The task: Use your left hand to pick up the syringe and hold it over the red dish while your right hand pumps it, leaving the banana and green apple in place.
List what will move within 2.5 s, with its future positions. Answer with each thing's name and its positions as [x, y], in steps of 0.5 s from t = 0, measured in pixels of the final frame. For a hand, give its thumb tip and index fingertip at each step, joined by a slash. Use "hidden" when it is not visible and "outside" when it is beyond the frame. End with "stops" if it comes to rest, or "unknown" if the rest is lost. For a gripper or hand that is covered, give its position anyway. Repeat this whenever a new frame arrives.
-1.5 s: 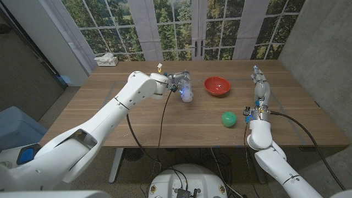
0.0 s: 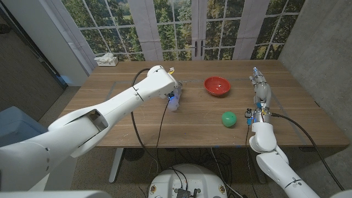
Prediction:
left robot hand: [179, 88]/[174, 86] [180, 86]/[174, 84] [183, 85]/[174, 81] [184, 77]/[173, 72] [184, 68]/[172, 64] [180, 64]/[174, 64]

